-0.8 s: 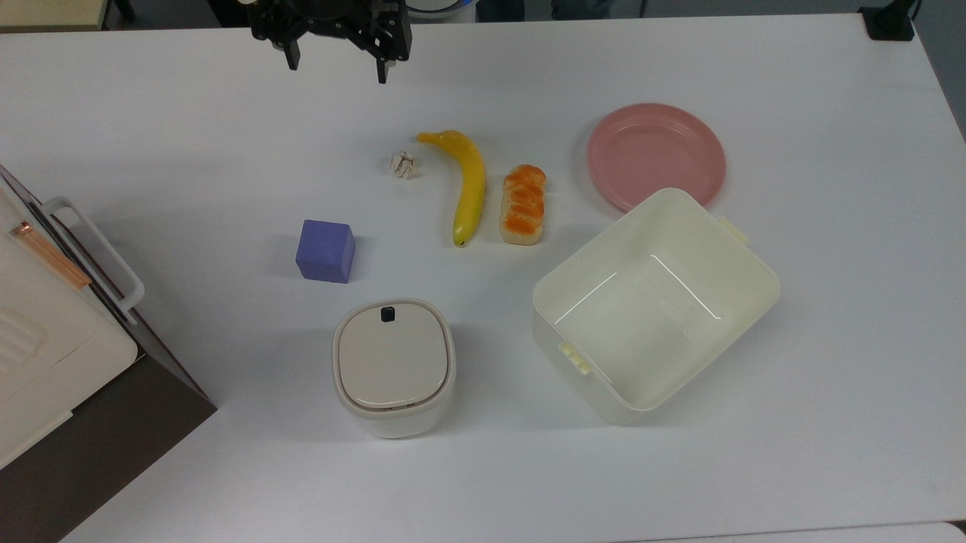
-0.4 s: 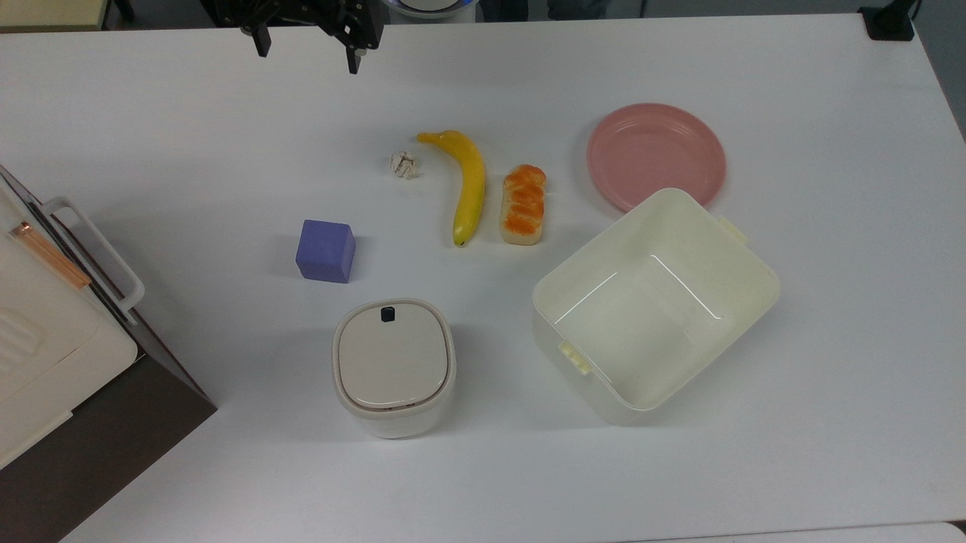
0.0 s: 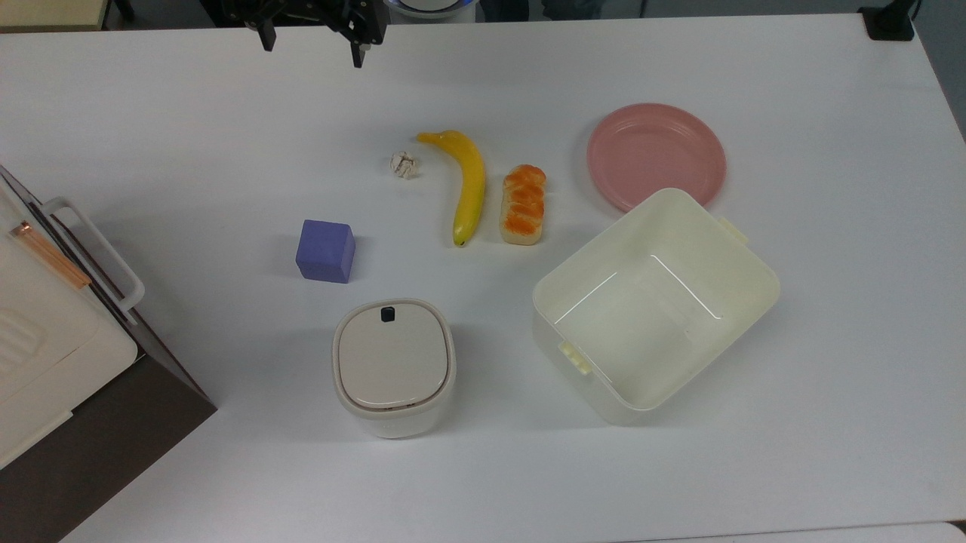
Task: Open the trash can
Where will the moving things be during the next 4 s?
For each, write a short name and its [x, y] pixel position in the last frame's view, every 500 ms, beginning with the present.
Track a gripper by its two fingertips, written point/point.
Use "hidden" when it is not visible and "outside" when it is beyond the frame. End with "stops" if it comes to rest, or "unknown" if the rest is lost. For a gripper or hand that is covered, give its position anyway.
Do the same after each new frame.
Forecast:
gripper: [276, 50]/[356, 65] [281, 49]/[361, 64] [290, 70]/[364, 83] [372, 173]/[381, 173] [394, 265]/[395, 265] [400, 335]/[400, 335] [395, 338]/[396, 338] [353, 244]/[380, 247] [316, 142]/[396, 150]

